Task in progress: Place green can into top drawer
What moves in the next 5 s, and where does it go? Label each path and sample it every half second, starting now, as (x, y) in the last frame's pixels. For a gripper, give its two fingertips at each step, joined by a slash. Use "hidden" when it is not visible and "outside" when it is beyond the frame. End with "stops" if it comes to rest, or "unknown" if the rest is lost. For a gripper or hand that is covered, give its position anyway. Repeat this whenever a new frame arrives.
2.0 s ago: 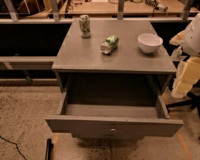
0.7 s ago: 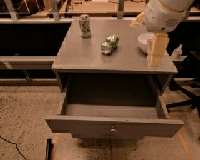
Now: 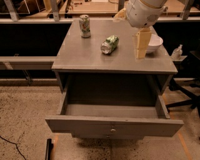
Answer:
robot gripper with yellow fingers: (114, 21)/(139, 60) (113, 21)/(140, 59) (109, 19)/(139, 52) (105, 17)/(139, 46) (107, 17)/(142, 42) (103, 19)/(136, 42) (97, 24)/(132, 42) (96, 29)/(130, 44) (97, 33)/(128, 47) (102, 39)/(122, 49) (105, 43)/(119, 50)

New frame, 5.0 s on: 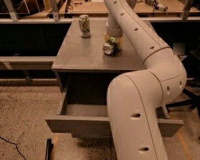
green can: (112, 45) (111, 44) (109, 40) (107, 37) (108, 41) (110, 50) (111, 64) (112, 81) (111, 91) (114, 95) (115, 97)
robot gripper with yellow fingers: (105, 43)/(119, 50) (105, 42)/(118, 50) (103, 37)/(117, 47) (101, 34)/(115, 45) (102, 37)/(114, 50) (104, 45)/(115, 60) (108, 59)/(116, 77) (110, 75)/(116, 94) (109, 86)/(115, 104) (112, 90)/(117, 107) (114, 92)/(118, 108)

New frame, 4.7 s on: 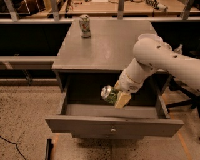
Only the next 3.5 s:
green can: (114, 96) (115, 97) (115, 99) (116, 99) (114, 101) (112, 104) stops
robot gripper with yellow fingers: (113, 91)/(118, 108) (114, 93)/(119, 108) (114, 94)/(119, 109) (115, 94)/(120, 109) (114, 90)/(120, 109) (114, 85)/(120, 104) (113, 77)/(117, 86) (112, 72)/(114, 75)

